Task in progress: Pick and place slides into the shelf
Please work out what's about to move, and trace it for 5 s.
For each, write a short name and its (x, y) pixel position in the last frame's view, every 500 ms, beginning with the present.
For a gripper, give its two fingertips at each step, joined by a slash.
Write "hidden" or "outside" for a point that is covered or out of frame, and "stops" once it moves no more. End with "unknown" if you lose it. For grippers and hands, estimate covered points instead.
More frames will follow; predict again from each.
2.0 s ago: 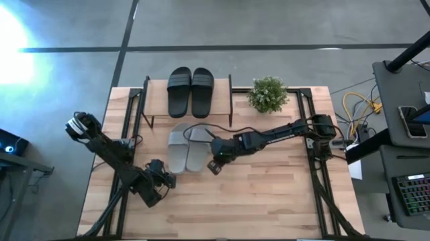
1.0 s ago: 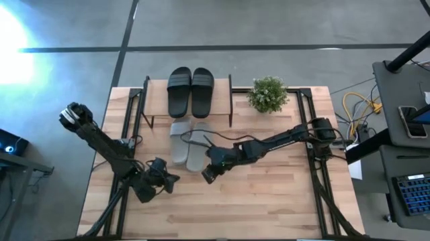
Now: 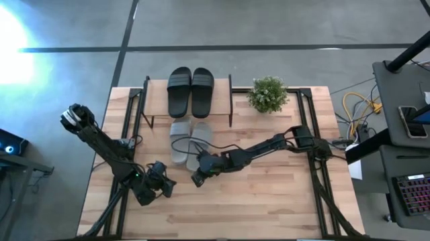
grey slide sandal: (180, 140) (180, 140) (180, 140) (180, 140) (181, 137) (182, 130) stops
grey slide sandal: (199, 147) (199, 145) (201, 139) (201, 137) (201, 137) (201, 137) (201, 137) (201, 137) (202, 132) (203, 126) (204, 123)
robot's left gripper: (176, 183)/(176, 183) (175, 183)/(175, 183) (175, 183)/(175, 183) (176, 171)/(176, 171) (175, 161)/(175, 161) (175, 151)/(175, 151) (187, 165)/(187, 165) (182, 171)/(182, 171) (182, 171)/(182, 171) (182, 170)/(182, 170) (179, 159)/(179, 159)
robot's right gripper: (195, 173)/(195, 173) (195, 176)/(195, 176) (198, 164)/(198, 164) (199, 168)/(199, 168) (201, 165)/(201, 165) (200, 166)/(200, 166) (197, 173)/(197, 173) (195, 164)/(195, 164) (197, 161)/(197, 161) (200, 148)/(200, 148) (200, 153)/(200, 153)

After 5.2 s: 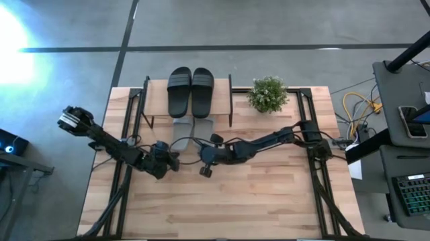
grey slide sandal: (183, 129) (185, 122) (185, 121) (185, 121) (185, 121) (185, 121) (185, 121) (186, 120) (187, 114) stops
robot's left gripper: (180, 154)/(180, 154) (184, 144)/(184, 144) (188, 153)/(188, 153) (182, 168)/(182, 168) (181, 170)/(181, 170) (182, 165)/(182, 165) (185, 151)/(185, 151) (183, 144)/(183, 144) (186, 136)/(186, 136) (184, 140)/(184, 140) (175, 169)/(175, 169)
robot's right gripper: (200, 155)/(200, 155) (201, 158)/(201, 158) (205, 157)/(205, 157) (202, 150)/(202, 150) (204, 144)/(204, 144) (204, 140)/(204, 140) (211, 138)/(211, 138) (220, 142)/(220, 142) (220, 146)/(220, 146) (223, 146)/(223, 146) (216, 150)/(216, 150)

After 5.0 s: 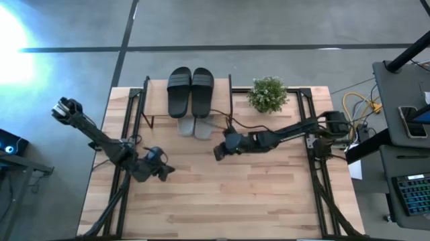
robot's left gripper: (175, 169)/(175, 169) (173, 173)/(173, 173) (173, 174)/(173, 174) (173, 174)/(173, 174) (173, 174)/(173, 174) (190, 158)/(190, 158) (190, 136)/(190, 136) (178, 133)/(178, 133) (174, 139)/(174, 139) (168, 132)/(168, 132) (168, 131)/(168, 131)
robot's right gripper: (216, 150)/(216, 150) (205, 151)/(205, 151) (199, 145)/(199, 145) (206, 138)/(206, 138) (206, 134)/(206, 134) (206, 150)/(206, 150) (232, 126)/(232, 126) (269, 120)/(269, 120) (273, 131)/(273, 131) (274, 143)/(274, 143) (275, 147)/(275, 147)

